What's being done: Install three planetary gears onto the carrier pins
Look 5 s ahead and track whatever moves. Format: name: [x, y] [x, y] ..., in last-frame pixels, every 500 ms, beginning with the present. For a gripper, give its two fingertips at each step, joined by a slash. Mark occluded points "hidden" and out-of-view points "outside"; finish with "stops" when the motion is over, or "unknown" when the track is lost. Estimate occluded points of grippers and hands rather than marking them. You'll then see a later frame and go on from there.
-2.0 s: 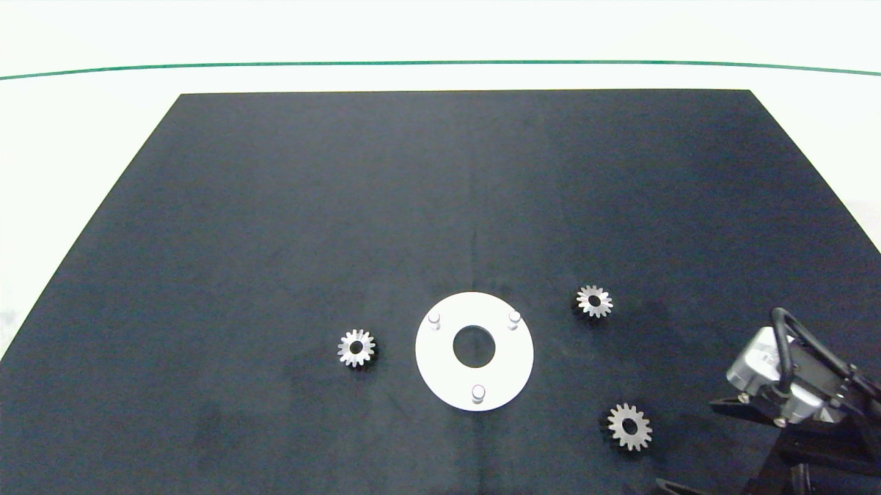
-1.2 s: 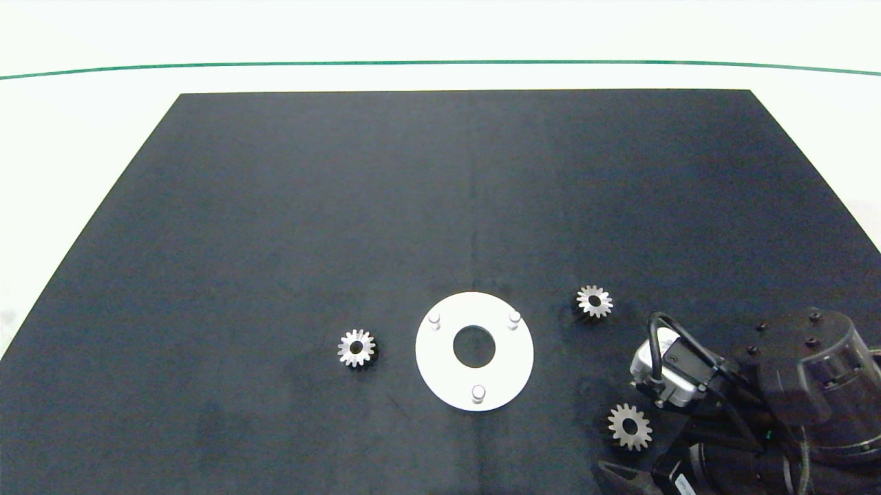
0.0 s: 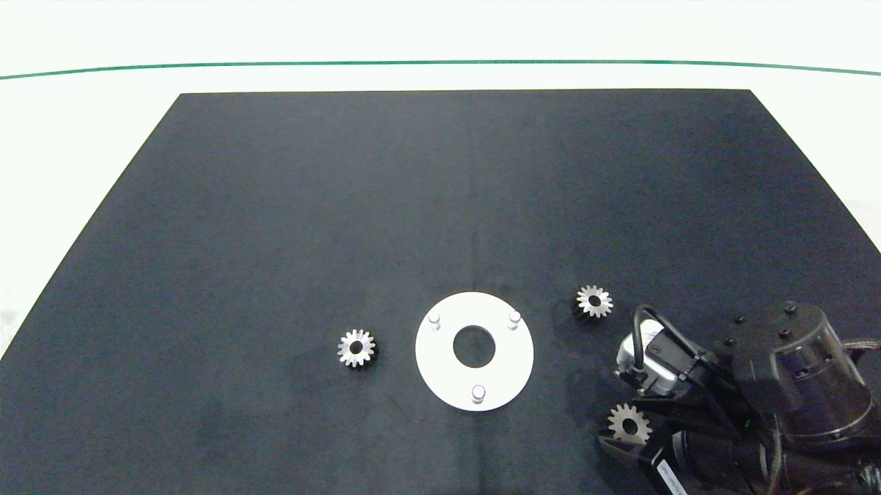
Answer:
robot's right gripper: [608, 433]/[636, 401] [609, 429]/[629, 407] [614, 425]/[626, 412] [617, 422]/[624, 415] [616, 414]/[622, 406] [616, 414]/[623, 407] [589, 448]/[644, 382] [592, 453]/[646, 386] [594, 457]/[648, 390] [598, 454]/[648, 393] [602, 447]/[643, 397]

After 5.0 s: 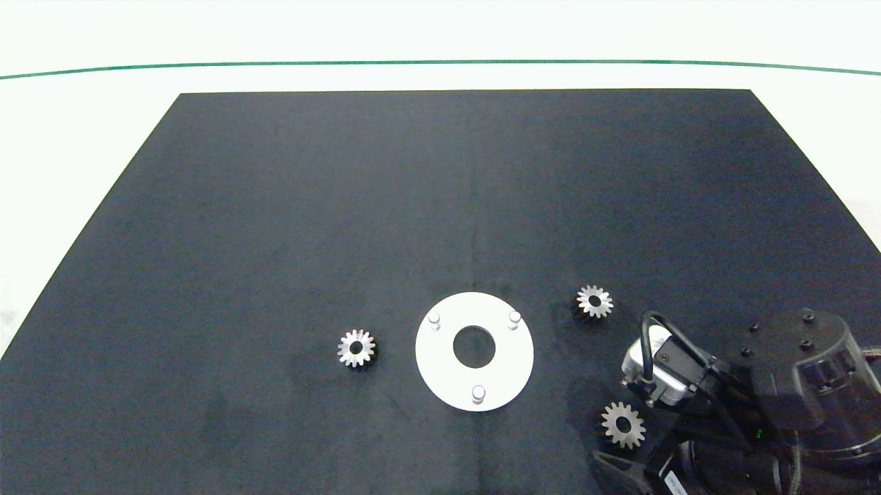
silver planetary gear: [622, 425] [622, 425] [622, 425] [621, 424] [619, 422] [615, 418] [599, 416] [573, 402] [547, 390] [522, 393] [497, 396]
robot's right gripper: [602, 447]/[643, 397] [605, 444]/[637, 404] [601, 434]/[626, 405] [603, 428]/[619, 409] [608, 424]/[616, 414] [605, 417]/[613, 408] [588, 414]/[596, 404] [566, 407]/[573, 395] [532, 387]/[539, 375] [501, 393]/[509, 381] [490, 395]/[498, 383]

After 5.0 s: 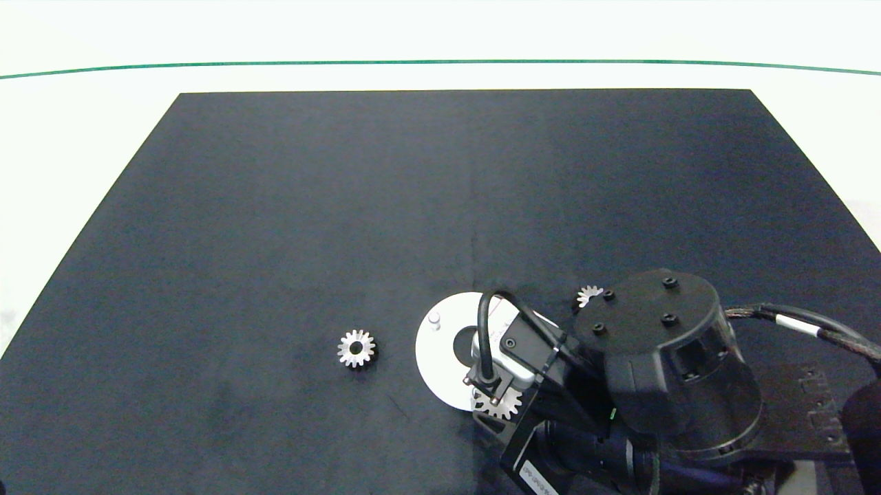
silver planetary gear: [497, 396] [487, 391] [482, 393] stops
robot's right gripper: [490, 395]/[498, 383] [477, 390]/[485, 378] [473, 392]/[481, 380] [468, 385]/[476, 374] [468, 388]/[476, 377] [448, 420]/[504, 341] [448, 409]/[507, 330] [553, 327]/[616, 273] [596, 335]/[659, 288] [583, 327]/[642, 286] [571, 309]/[625, 274]

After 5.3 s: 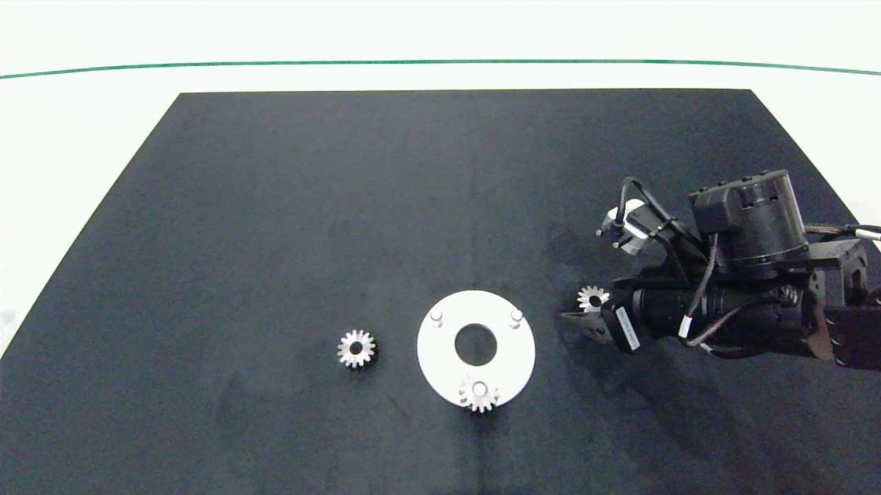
silver planetary gear: [593, 302] [593, 302] [593, 301] [593, 301] [593, 301] [593, 297] [592, 294] [590, 291] [564, 300] [539, 309] [526, 310]
robot's right gripper: [570, 312]/[618, 281] [573, 310]/[612, 285] [578, 308]/[608, 288] [580, 307]/[602, 293] [585, 306]/[598, 298] [588, 303]/[593, 300] [590, 302]/[590, 302] [591, 288]/[591, 288] [580, 284]/[580, 284] [539, 303]/[539, 303] [516, 314]/[516, 314]

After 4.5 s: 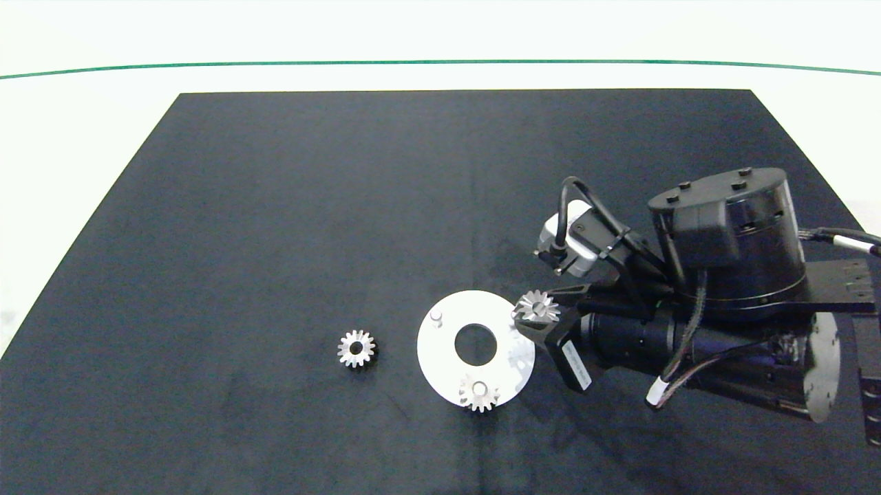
silver planetary gear: [537, 309] [526, 310] [519, 309] [518, 308] [518, 308] [519, 308] [520, 308] [518, 312] stops
robot's left gripper: outside outside outside outside outside outside outside outside outside outside/[85, 459] [100, 374]/[183, 446]
robot's right gripper: [537, 305]/[537, 305] [516, 314]/[516, 314] [518, 307]/[518, 307] [517, 306]/[517, 306] [516, 307]/[516, 307] [517, 306]/[517, 306] [519, 305]/[519, 305] [489, 332]/[546, 281] [510, 317]/[573, 265] [835, 346]/outside outside

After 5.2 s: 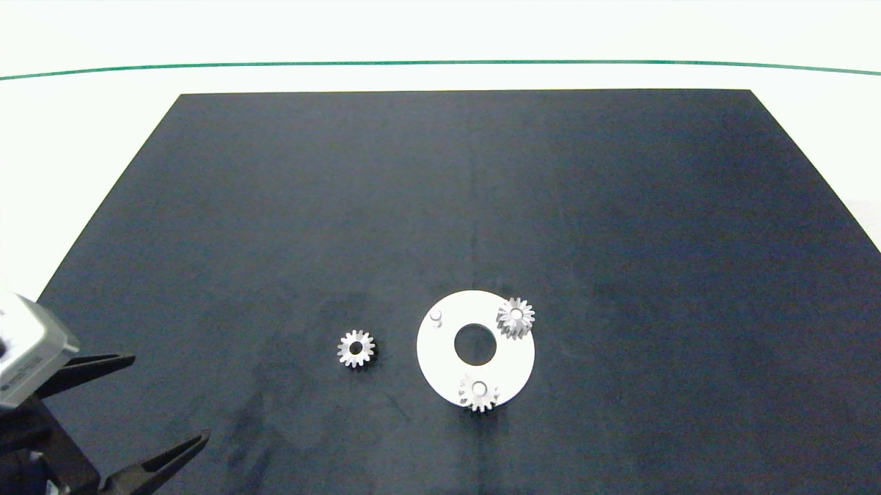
robot's left gripper: [132, 365]/[206, 440] [194, 349]/[255, 425] [273, 322]/[327, 389] [314, 323]/[364, 390] [326, 324]/[373, 387] [334, 330]/[373, 382] [342, 334]/[373, 375] [346, 342]/[370, 374] [350, 347]/[366, 369] [354, 351]/[363, 363] [357, 356]/[360, 359]

